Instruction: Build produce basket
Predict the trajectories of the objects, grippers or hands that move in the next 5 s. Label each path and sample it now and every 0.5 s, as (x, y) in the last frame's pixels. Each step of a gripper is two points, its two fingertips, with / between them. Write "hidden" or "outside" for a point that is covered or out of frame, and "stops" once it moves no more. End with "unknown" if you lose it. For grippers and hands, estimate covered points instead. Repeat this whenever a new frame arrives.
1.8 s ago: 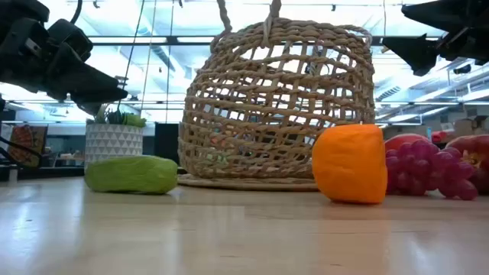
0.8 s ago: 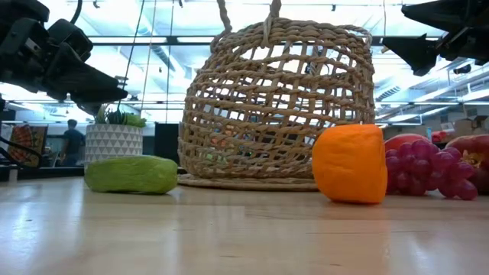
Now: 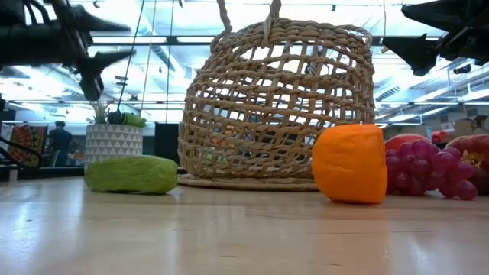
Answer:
green cucumber: (131, 175) (131, 175) (131, 175) (131, 175) (131, 175) (122, 171) (104, 63) hidden hidden hidden hidden
robot's left gripper: (135, 53)/(130, 32) (137, 33)/(133, 12) (124, 119)/(111, 97) (139, 154)/(105, 150) (121, 181)/(80, 186) (97, 177)/(81, 177) (67, 91)/(52, 81) outside outside outside outside

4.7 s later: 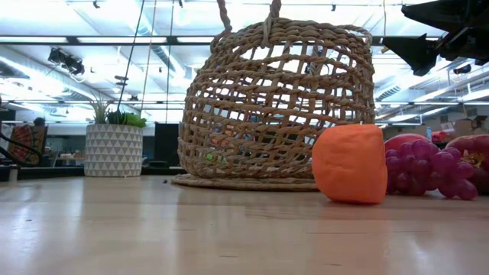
green cucumber: hidden hidden hidden hidden hidden hidden hidden hidden hidden (329, 14) (301, 67)
robot's left gripper: outside outside outside outside outside outside outside outside outside (317, 39)/(327, 17) (282, 88)/(292, 79)

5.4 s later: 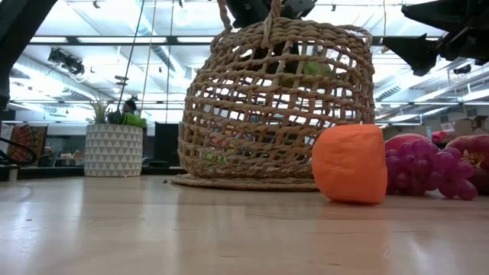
green cucumber: (303, 74) (307, 76) (311, 87) (311, 105) (316, 117) (311, 132) (307, 147) (304, 159) stops
robot's left gripper: (282, 88)/(292, 80) (285, 68)/(294, 62) (287, 105)/(293, 104) (285, 115)/(288, 118) (288, 125)/(288, 131) (290, 133)/(288, 145) (286, 90)/(292, 96) (264, 19)/(273, 12) (231, 23)/(238, 16) (210, 99)/(218, 93) (213, 123)/(225, 115)

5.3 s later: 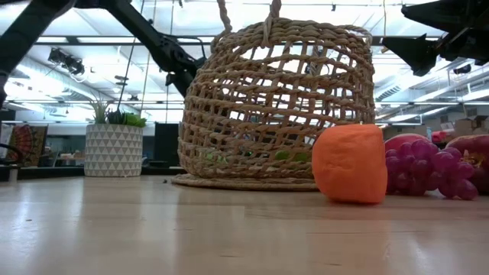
green apple: (213, 158) (213, 158) (213, 158) (209, 154) (198, 129) (186, 88) (190, 53) hidden hidden hidden hidden
robot's left gripper: (216, 135)/(229, 129) (211, 149)/(222, 147) (204, 158)/(215, 156) (199, 158)/(211, 154) (182, 136)/(196, 128) (185, 90)/(201, 75) (197, 37)/(210, 11) outside outside outside outside

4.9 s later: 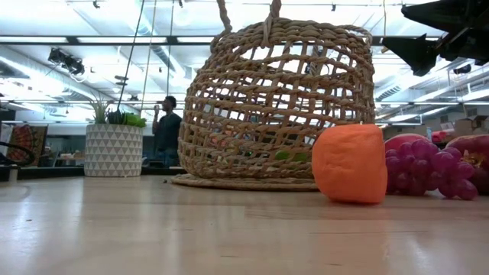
robot's left gripper: outside outside outside outside outside outside outside outside outside outside/(312, 1) (314, 17)/(304, 30)

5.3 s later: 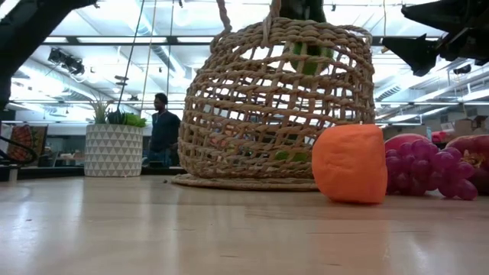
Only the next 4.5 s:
green apple: (311, 53) (304, 82) (296, 104) (286, 122) (277, 136) (240, 143) (227, 144) (225, 145) stops
robot's left gripper: (318, 42)/(307, 56) (313, 75)/(302, 85) (307, 92)/(293, 101) (299, 119)/(285, 125) (290, 122)/(281, 124) (269, 115)/(265, 113) (263, 67)/(264, 60) (254, 26)/(260, 14) outside outside

